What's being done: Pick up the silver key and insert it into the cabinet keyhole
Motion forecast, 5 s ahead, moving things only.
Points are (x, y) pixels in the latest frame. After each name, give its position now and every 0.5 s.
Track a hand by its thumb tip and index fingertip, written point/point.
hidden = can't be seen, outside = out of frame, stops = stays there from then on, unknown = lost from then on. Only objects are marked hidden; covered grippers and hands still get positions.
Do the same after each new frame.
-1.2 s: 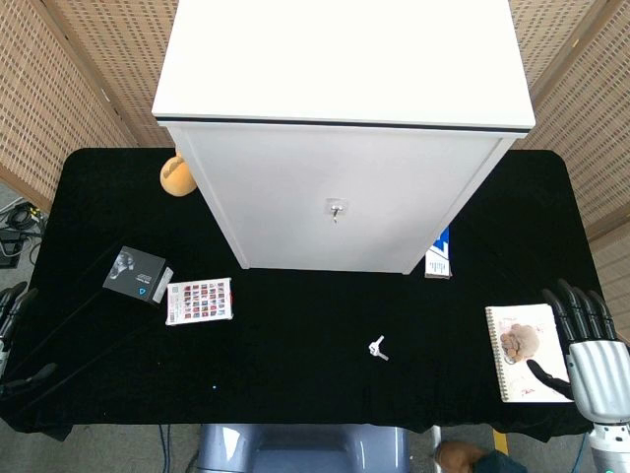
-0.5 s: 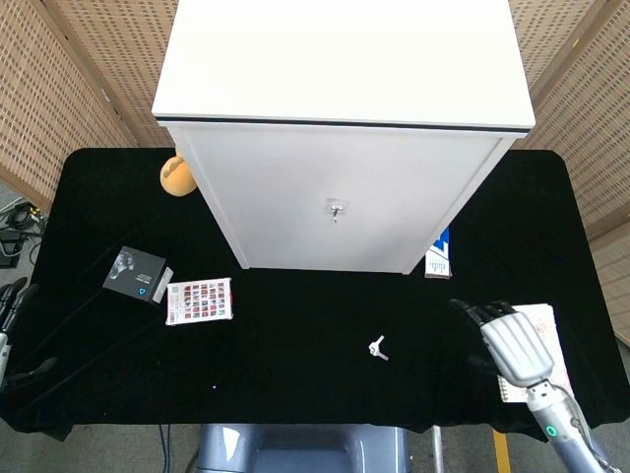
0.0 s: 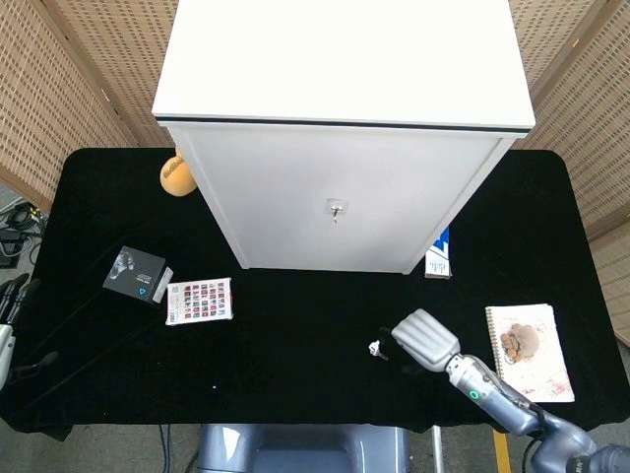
right robot hand: (403, 370)/(381, 336) (380, 363)/(371, 347) (378, 360)/(371, 349) (376, 358)/(371, 350) (375, 357)/(371, 350) (375, 357)/(371, 350) (370, 357)/(367, 349) (363, 349)/(358, 340) (364, 318)/(356, 310) (357, 278)/(350, 271) (341, 252)/(334, 245)

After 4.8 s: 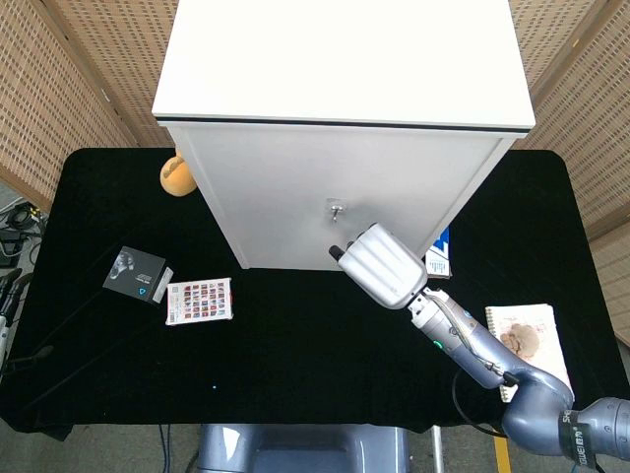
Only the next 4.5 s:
right robot hand: (343, 261)/(336, 254) (337, 240)/(331, 234) (332, 231)/(325, 224) (325, 230)/(318, 223) (323, 227)/(317, 220) (326, 225)/(319, 218) (329, 224)/(322, 217) (329, 223)/(321, 212) (327, 234)/(319, 217) (366, 268)/(355, 243)

